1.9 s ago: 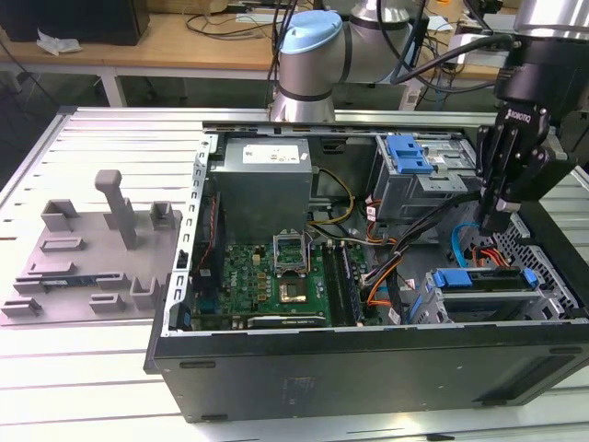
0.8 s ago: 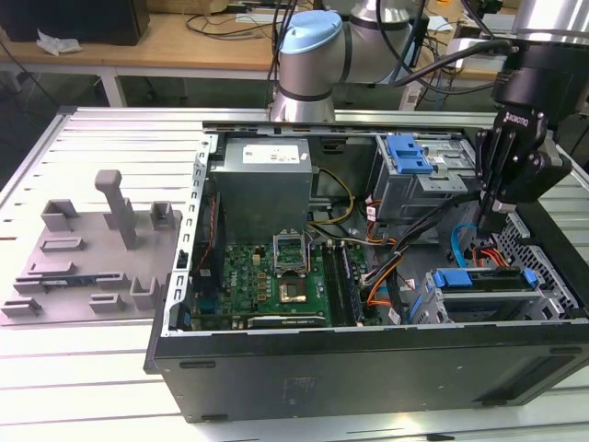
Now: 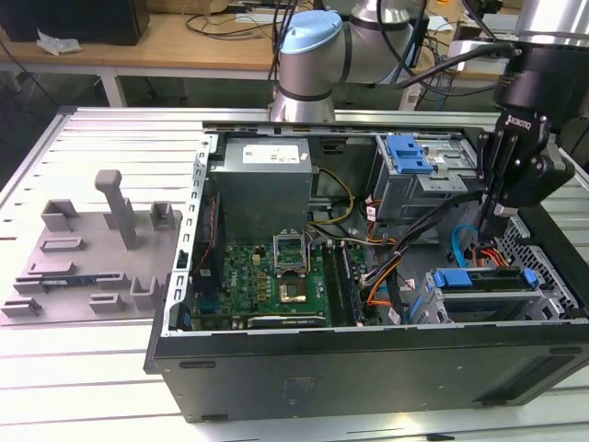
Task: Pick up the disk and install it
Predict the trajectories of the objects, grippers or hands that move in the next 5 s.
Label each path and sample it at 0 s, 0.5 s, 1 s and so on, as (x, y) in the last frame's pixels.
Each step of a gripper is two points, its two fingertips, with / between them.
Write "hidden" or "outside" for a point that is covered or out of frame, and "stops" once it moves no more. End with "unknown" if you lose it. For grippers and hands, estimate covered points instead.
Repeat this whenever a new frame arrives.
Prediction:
gripper: (494, 229)/(496, 232) (500, 234)/(502, 237) (499, 234)/(502, 237) (497, 235)/(499, 239) (500, 238)/(502, 242) (501, 247)/(504, 251) (500, 249)/(503, 253) (500, 252)/(503, 256) stops

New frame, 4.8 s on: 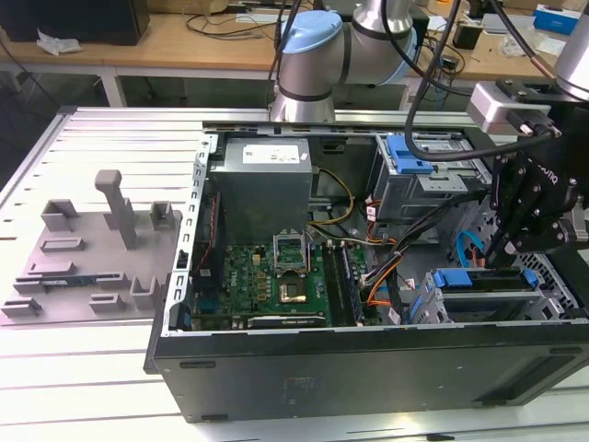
gripper: (503, 254)/(506, 258) (503, 255)/(506, 259) (503, 255)/(506, 260) (503, 256)/(506, 260) (504, 257)/(506, 261) (504, 258)/(507, 262) (503, 259)/(505, 264) (502, 262)/(504, 266) (501, 264)/(503, 268) (500, 265)/(502, 270) (505, 242)/(516, 260)

